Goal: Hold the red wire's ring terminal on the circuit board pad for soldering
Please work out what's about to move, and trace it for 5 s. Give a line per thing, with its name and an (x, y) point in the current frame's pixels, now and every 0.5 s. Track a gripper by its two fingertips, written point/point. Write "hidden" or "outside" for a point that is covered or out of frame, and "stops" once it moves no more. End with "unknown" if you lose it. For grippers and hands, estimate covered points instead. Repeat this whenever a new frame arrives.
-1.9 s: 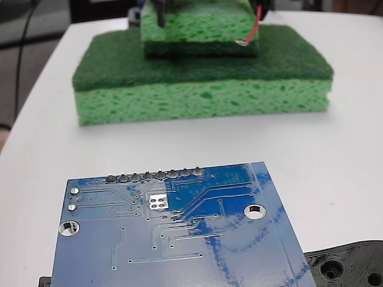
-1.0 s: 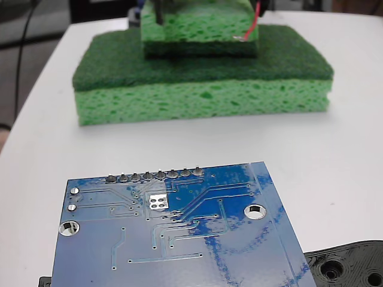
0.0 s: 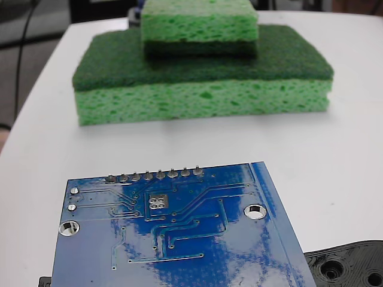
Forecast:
red wire with ring terminal: hidden hidden (183, 27) (174, 83) (178, 106) (187, 138) (189, 144) (176, 149) (183, 146) (184, 150) (186, 146)
black gripper: outside outside (49, 21)/(221, 0) (30, 82)/(206, 33) (32, 109)/(203, 50) (45, 137)/(209, 75) (46, 144)/(210, 81) (39, 147)/(198, 85) (44, 147)/(203, 85) (46, 151)/(205, 88) (50, 149)/(205, 85)

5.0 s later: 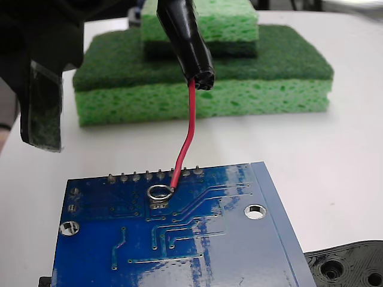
red wire with ring terminal: (186, 146) (187, 146) (187, 148) (186, 150) (186, 151) (186, 151) (189, 150) (239, 57) (240, 28) (233, 17) (236, 28)
soldering iron: (358, 8) hidden hidden (267, 168) (268, 171) (268, 172) hidden hidden hidden hidden hidden
black gripper: (50, 149)/(205, 85) (50, 149)/(206, 84) (49, 152)/(206, 87) (48, 155)/(205, 89) (48, 155)/(205, 89) (48, 155)/(206, 89) (50, 153)/(207, 88) (98, 64)/(255, 18) (130, 30)/(258, 0) (142, 14)/(250, 0) (147, 24)/(248, 16)

